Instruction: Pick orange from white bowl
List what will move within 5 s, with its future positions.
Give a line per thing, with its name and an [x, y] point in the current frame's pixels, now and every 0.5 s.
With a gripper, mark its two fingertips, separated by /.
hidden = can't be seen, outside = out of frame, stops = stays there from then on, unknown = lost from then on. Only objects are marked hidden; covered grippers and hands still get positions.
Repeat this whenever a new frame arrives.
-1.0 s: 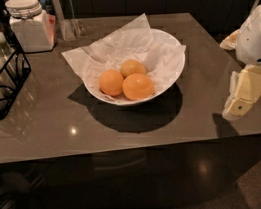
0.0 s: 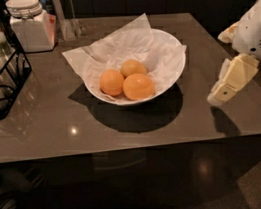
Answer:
white robot gripper: [211, 101]/[219, 38] [190, 91]/[204, 36] [184, 90]/[201, 36] [160, 88]/[180, 36] [149, 86]/[170, 39] [145, 83]/[162, 46] [144, 76]/[154, 56] [136, 81]/[146, 59] [129, 84]/[138, 62] [130, 88]/[139, 66] [131, 91]/[139, 70]

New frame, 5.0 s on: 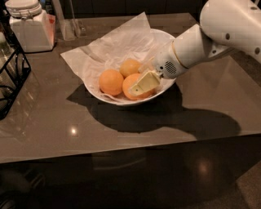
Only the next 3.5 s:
large orange: [138, 87] [139, 87] [141, 87] [141, 87] [141, 87] [140, 81] [139, 72] [153, 68]
white robot gripper: [131, 91]/[139, 70] [132, 92]/[141, 72] [133, 92]/[142, 73] [133, 93]/[142, 74] [133, 93]/[142, 74] [133, 88]/[142, 68] [133, 78]/[139, 58] [147, 75]/[153, 53]

